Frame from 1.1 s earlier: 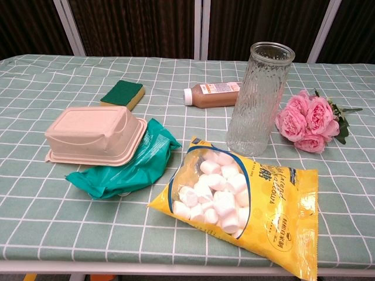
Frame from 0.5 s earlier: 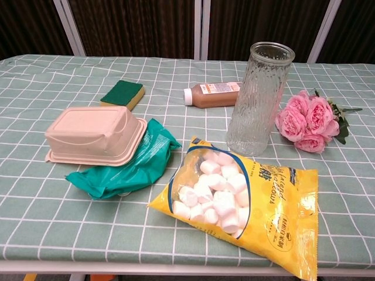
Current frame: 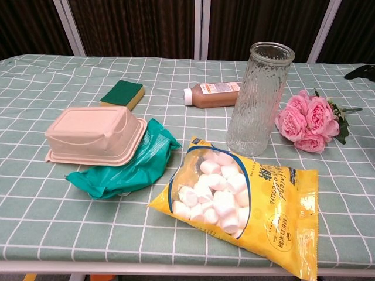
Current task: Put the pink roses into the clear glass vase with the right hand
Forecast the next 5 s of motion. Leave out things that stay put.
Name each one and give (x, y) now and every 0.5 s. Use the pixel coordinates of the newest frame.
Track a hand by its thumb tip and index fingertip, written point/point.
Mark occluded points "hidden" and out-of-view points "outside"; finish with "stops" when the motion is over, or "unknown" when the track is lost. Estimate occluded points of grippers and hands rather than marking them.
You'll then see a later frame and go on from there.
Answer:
pink rose bouquet: (313, 121) (313, 121) (313, 121) (330, 111) (352, 45) (333, 17) (289, 15) (277, 19) (271, 32) (288, 32) (288, 32)
right robot hand: (374, 129)/(345, 77) (335, 138)/(304, 85) (330, 141)/(294, 92) (348, 121)/(323, 95) outside outside outside outside outside outside outside

